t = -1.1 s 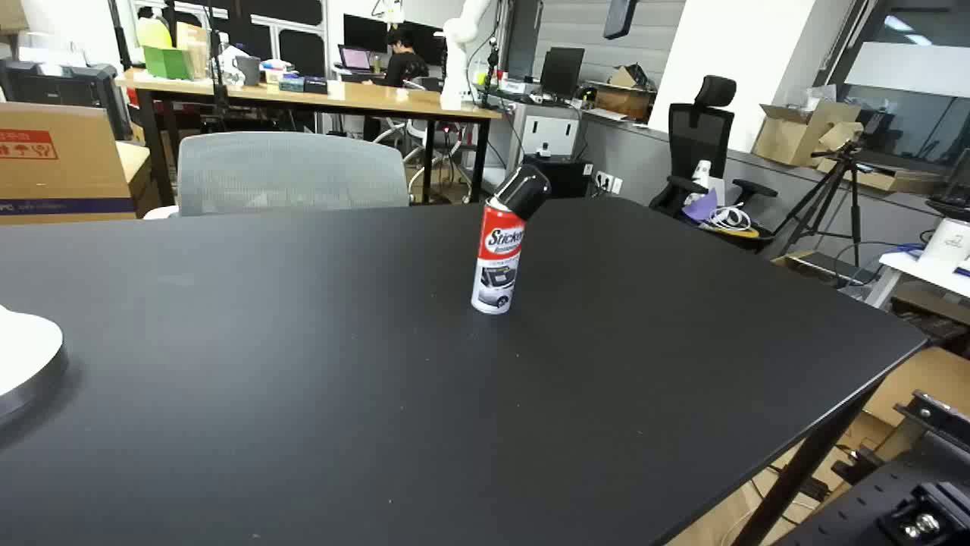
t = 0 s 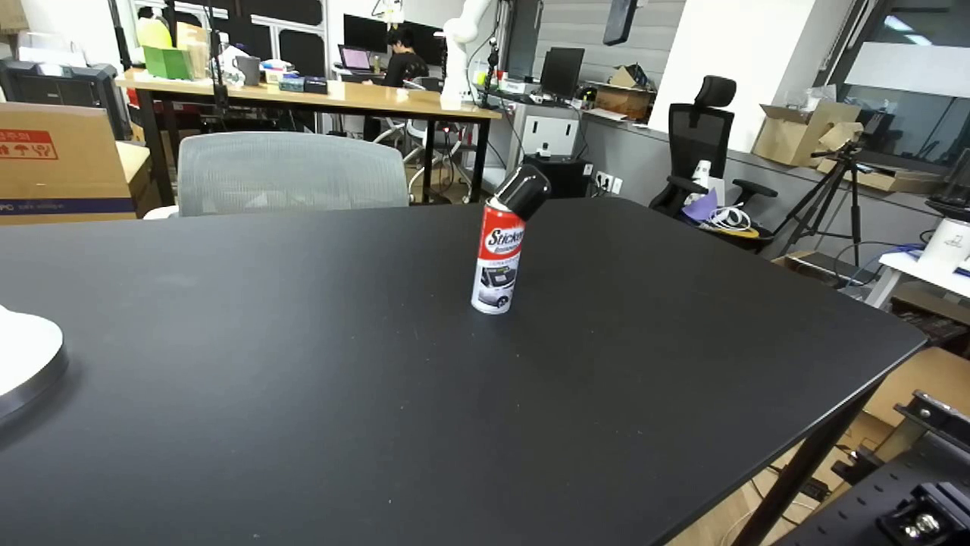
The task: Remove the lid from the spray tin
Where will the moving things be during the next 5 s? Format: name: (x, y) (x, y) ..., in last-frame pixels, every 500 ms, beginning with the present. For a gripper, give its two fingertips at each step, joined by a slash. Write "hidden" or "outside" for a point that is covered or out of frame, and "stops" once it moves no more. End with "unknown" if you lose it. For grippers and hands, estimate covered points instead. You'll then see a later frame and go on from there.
black plastic lid: (523, 191) (523, 191) (523, 191) (523, 191) (523, 191) (523, 191) (523, 191) (523, 191) (525, 191) (530, 185) (544, 165)
gripper: (609, 40)/outside (605, 93)/(533, 86) (573, 126)/(510, 124) (556, 147)/(491, 139) (555, 166)/(487, 153) (558, 176)/(491, 162) (567, 181)/(500, 167) (569, 185)/(503, 169) (552, 193)/(511, 182) (552, 191)/(511, 181) (561, 173)/(519, 169)

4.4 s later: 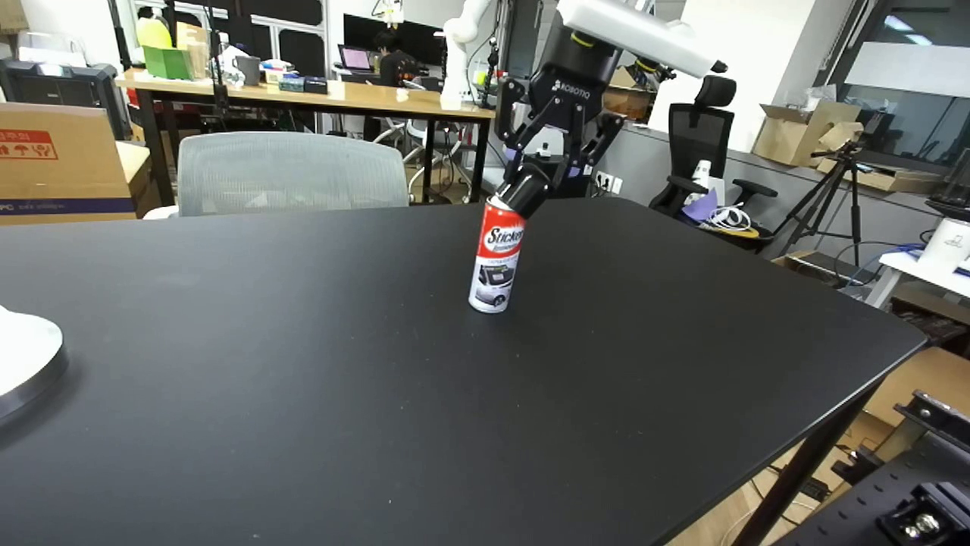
black plastic lid: (527, 190) (541, 169) (555, 148) (570, 130) (596, 144) (618, 162) (621, 196) (613, 218) (603, 238) (596, 255) (590, 270)
gripper: (553, 192)/(511, 182) (557, 180)/(516, 174) (567, 140)/(524, 137) (597, 124)/(554, 121) (605, 129)/(562, 129) (648, 149)/(608, 158) (647, 186)/(611, 197) (636, 202)/(602, 213) (625, 229)/(592, 239) (614, 249)/(581, 257) (610, 255)/(570, 264)

